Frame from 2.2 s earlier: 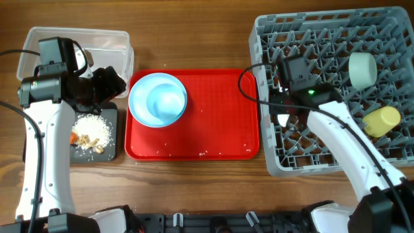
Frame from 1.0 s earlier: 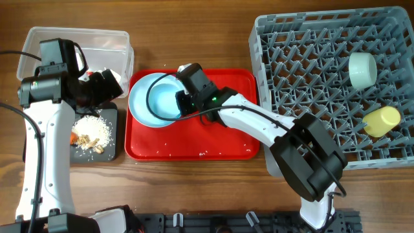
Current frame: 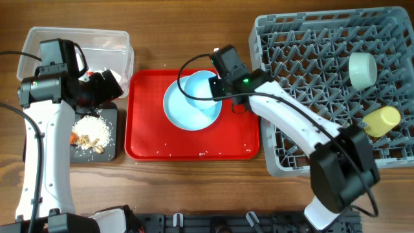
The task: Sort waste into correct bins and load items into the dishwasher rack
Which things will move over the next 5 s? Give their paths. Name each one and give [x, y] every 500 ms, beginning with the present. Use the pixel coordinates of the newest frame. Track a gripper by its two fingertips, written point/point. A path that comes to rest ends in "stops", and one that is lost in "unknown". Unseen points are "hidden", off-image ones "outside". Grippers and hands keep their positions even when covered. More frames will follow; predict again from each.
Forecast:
light blue bowl: [202, 90] [206, 104] [374, 23] [367, 43] [346, 48] [325, 54] [309, 58] stops
light blue plate: [192, 103] [194, 102] [195, 102] [195, 102] [195, 102] [195, 102] [195, 102] [195, 102] [194, 106] [193, 113] [197, 116]
pale green bowl: [362, 70] [362, 70] [362, 70] [362, 69] [359, 67] [356, 65] stops
robot's right gripper: [221, 84]/[221, 84] [223, 96]/[224, 96] [376, 24]/[376, 24] [371, 44]/[372, 44] [346, 43]/[346, 43] [316, 51]/[324, 47] [244, 57]/[265, 49] [215, 100]/[229, 96] [217, 106]/[220, 106] [220, 111]/[223, 111] [224, 114]/[224, 114]

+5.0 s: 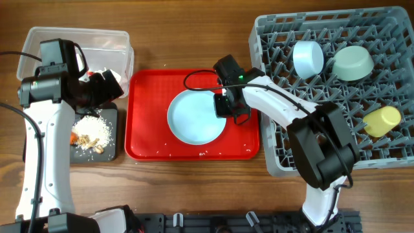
light blue plate: [197, 116] [274, 38] [310, 37] [292, 52] [285, 58] [285, 58] [277, 59] stops
robot's left gripper: [90, 106]/[119, 89] [90, 106]/[119, 89] [90, 106]/[119, 89] [90, 106]/[119, 89] [111, 104]/[144, 94] [107, 128]/[141, 121] [103, 132]/[139, 126] [103, 133]/[138, 126] [103, 133]/[139, 127] [103, 133]/[138, 127] [103, 139]/[138, 133]
robot's right gripper: [224, 114]/[224, 114] [325, 40]/[325, 40] [327, 48]/[327, 48] [279, 57]/[301, 55] [304, 69]/[336, 77] [308, 98]/[343, 102] [301, 107]/[334, 112] [313, 115]/[351, 117] [302, 114]/[339, 111] [296, 118]/[331, 116] [296, 118]/[331, 116]

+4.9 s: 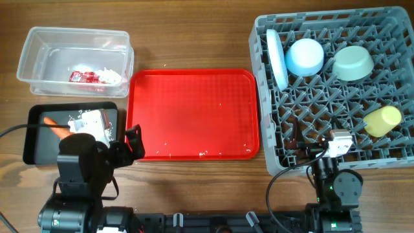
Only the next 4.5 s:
robot's left gripper: [103, 134]/[138, 127] [103, 121]/[137, 119] [111, 122]/[146, 124] stops

